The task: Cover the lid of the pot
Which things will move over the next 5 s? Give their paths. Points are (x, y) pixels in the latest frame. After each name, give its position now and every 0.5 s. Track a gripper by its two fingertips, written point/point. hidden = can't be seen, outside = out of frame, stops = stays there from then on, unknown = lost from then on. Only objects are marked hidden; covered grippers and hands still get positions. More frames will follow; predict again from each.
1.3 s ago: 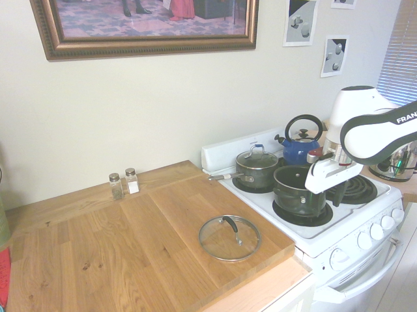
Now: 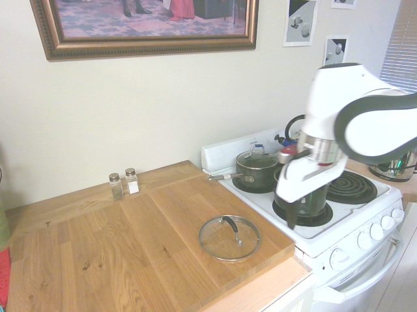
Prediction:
glass pot lid with black handle: (229, 237) (229, 237) (229, 237) (229, 237) (229, 237) (229, 238) (229, 238) (230, 226) (234, 188) (255, 155) (286, 145)
white robot gripper with black fingers: (291, 229)/(316, 216) (250, 231)/(275, 218) (225, 229)/(251, 217) (218, 232)/(244, 220) (217, 235)/(243, 224) (220, 234)/(238, 226) (225, 231)/(233, 227) (228, 219)/(234, 216) (232, 179)/(239, 176) (254, 146)/(261, 144) (283, 135)/(291, 135)

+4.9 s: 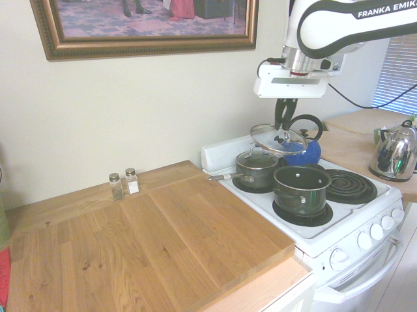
glass pot lid with black handle: (279, 139) (302, 160) (300, 175) stops
white robot gripper with black fingers: (277, 129)/(285, 129) (300, 152)/(307, 151) (297, 168)/(304, 168) (299, 167)/(306, 166) (300, 166)/(308, 165) (300, 168)/(307, 166) (299, 168)/(306, 168) (299, 169)/(307, 168) (300, 170)/(307, 168) (296, 157)/(311, 155) (294, 150)/(314, 147)

